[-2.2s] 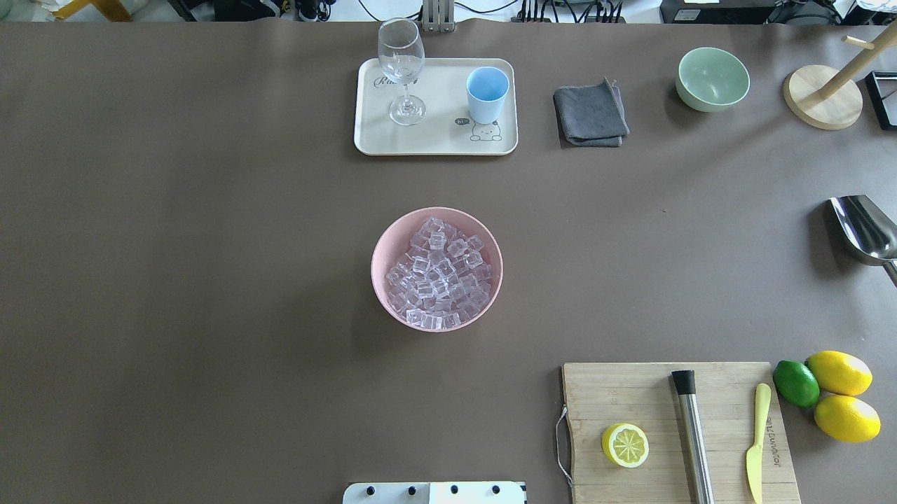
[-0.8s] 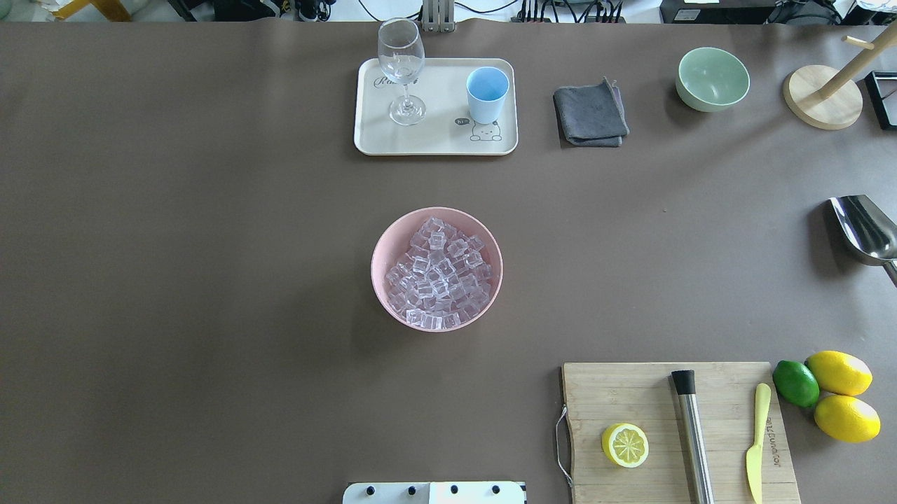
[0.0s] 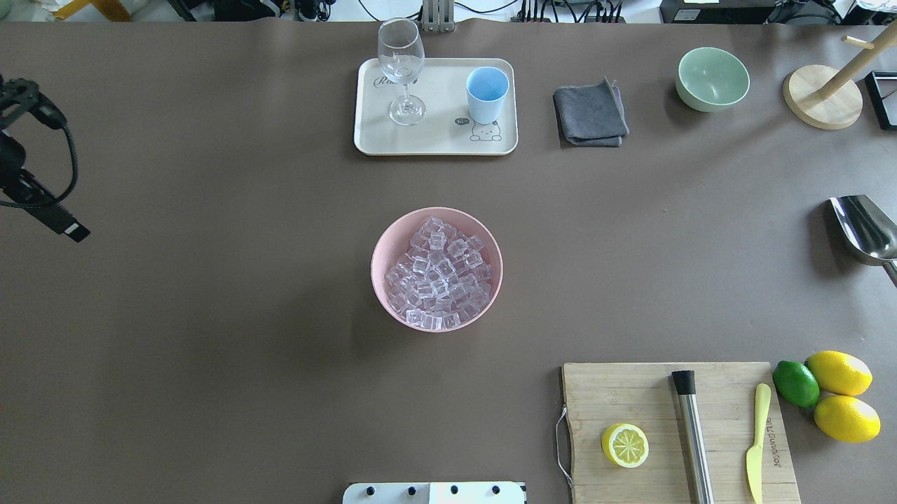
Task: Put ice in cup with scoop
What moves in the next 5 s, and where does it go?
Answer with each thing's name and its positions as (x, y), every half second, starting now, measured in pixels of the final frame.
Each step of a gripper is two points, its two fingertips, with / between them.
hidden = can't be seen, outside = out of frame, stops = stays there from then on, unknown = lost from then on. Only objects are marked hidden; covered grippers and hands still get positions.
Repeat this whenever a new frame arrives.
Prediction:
metal scoop: (869, 238) (869, 238) (869, 238) (869, 238) (869, 238) (869, 238) (867, 236) (864, 231) (850, 218) (817, 188) (785, 164)
robot's left gripper: (148, 232)/(165, 270) (228, 250)/(230, 295) (292, 258)/(290, 308) (335, 273)/(331, 326) (348, 270)/(345, 322) (357, 260)/(357, 311) (365, 255)/(366, 305) (374, 251)/(377, 301) (371, 255)/(373, 305) (372, 260)/(374, 310) (375, 261)/(377, 311)
robot's right gripper: outside outside outside (896, 298)/outside (885, 300)/outside (876, 295)/outside (878, 297)/outside (885, 297)/(896, 296) (868, 278)/(879, 277) (830, 241)/(841, 238) (807, 226)/(818, 223)

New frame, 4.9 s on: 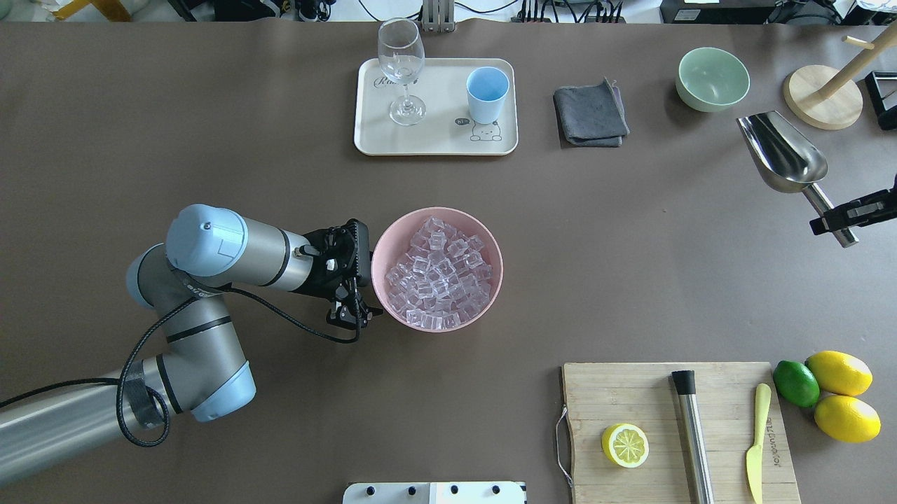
metal scoop: (792, 165) (754, 166) (687, 179) (649, 180) (582, 218) (581, 234) (563, 238) (528, 233) (516, 250) (504, 266) (495, 265)
robot's right gripper: (812, 229)/(823, 226) (783, 234)/(793, 231) (726, 238)/(735, 231) (669, 230)/(677, 219) (647, 253)/(653, 240) (650, 265)/(654, 251) (628, 245)/(629, 230) (592, 228)/(592, 214) (580, 238)/(580, 224) (572, 253)/(571, 239) (558, 251)/(557, 238)

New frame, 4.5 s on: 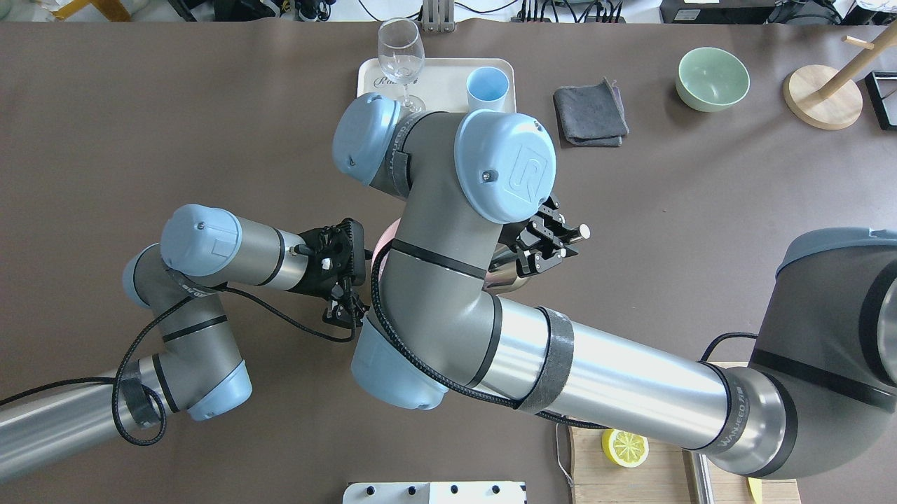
metal scoop: (505, 266) (496, 265) (487, 264) (485, 259) (486, 253) (484, 249) (481, 248) (480, 250) (482, 248) (487, 235) (496, 229)
pink bowl of ice: (436, 269) (440, 269) (444, 269) (448, 263) (453, 253) (452, 251) (454, 248) (457, 246) (455, 252) (450, 260) (447, 261)
clear ice cubes: hidden hidden (433, 265) (435, 257) (439, 246) (439, 241) (439, 237) (439, 235) (446, 236) (458, 231) (465, 222)
robot's left gripper: (373, 259)/(375, 309) (373, 259)/(375, 310) (371, 260)/(373, 310) (372, 260)/(374, 311) (383, 256)/(386, 306) (391, 254)/(395, 304) (393, 253)/(398, 304) (396, 253)/(401, 304) (395, 254)/(400, 304) (390, 256)/(394, 306) (389, 257)/(393, 307)
robot's right gripper: (572, 253)/(571, 239) (559, 251)/(558, 238) (561, 261)/(560, 248) (561, 261)/(561, 249) (562, 259)/(563, 246) (556, 257)/(557, 245) (546, 256)/(547, 244) (539, 264)/(541, 251) (548, 264)/(550, 251) stops

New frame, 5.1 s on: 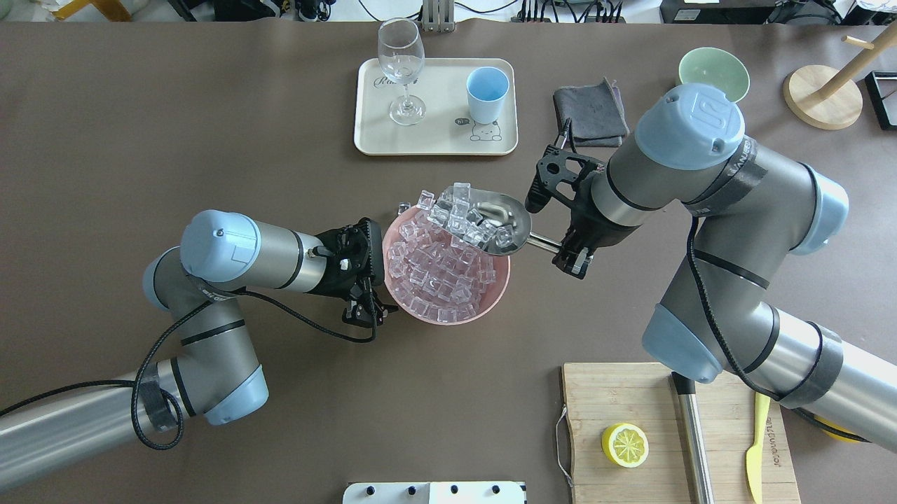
metal scoop: (499, 227) (506, 220) (530, 178) (556, 135) (557, 93) (550, 96) (548, 98) (548, 97) (548, 96) (546, 94) (542, 91)
clear ice cubes: (467, 220) (473, 211) (501, 167) (529, 121) (534, 78) (523, 82) (520, 86) (520, 88) (519, 87) (516, 86) (507, 85)
robot's left gripper: (389, 257)/(393, 308) (381, 259)/(385, 310) (364, 265)/(366, 315) (350, 264)/(353, 315) (309, 228)/(321, 277) (197, 165)/(224, 206) (82, 134)/(121, 170) outside/(31, 153) outside outside outside
robot's right gripper: (555, 264)/(559, 253) (566, 251)/(571, 241) (592, 217)/(599, 208) (596, 165)/(604, 158) (587, 141)/(596, 135) (581, 139)/(589, 133) (583, 140)/(591, 134) (587, 138)/(595, 131) (589, 133)/(597, 126) (584, 126)/(592, 118) (589, 120)/(597, 112)

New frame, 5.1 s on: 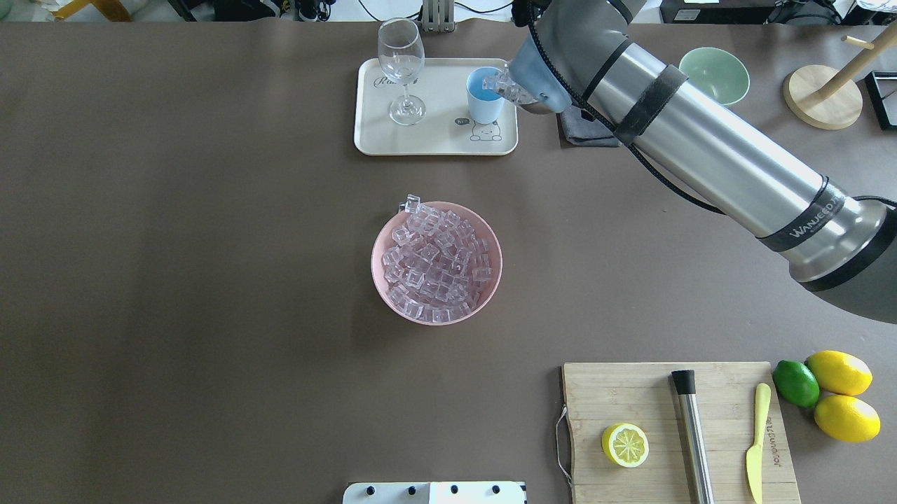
metal scoop: (541, 90) (538, 87) (543, 84) (583, 101) (641, 123) (729, 159) (809, 207) (847, 238) stops
clear ice cubes: (505, 85) (493, 87) (484, 83) stops
robot's right gripper: (590, 118)/(598, 110) (591, 114)/(599, 106) (593, 108)/(601, 100) (607, 116)/(615, 108) (706, 174)/(716, 166) (792, 241)/(804, 238) (852, 286)/(864, 285) (856, 296)/(867, 295) (859, 299)/(872, 299) (871, 280)/outside outside

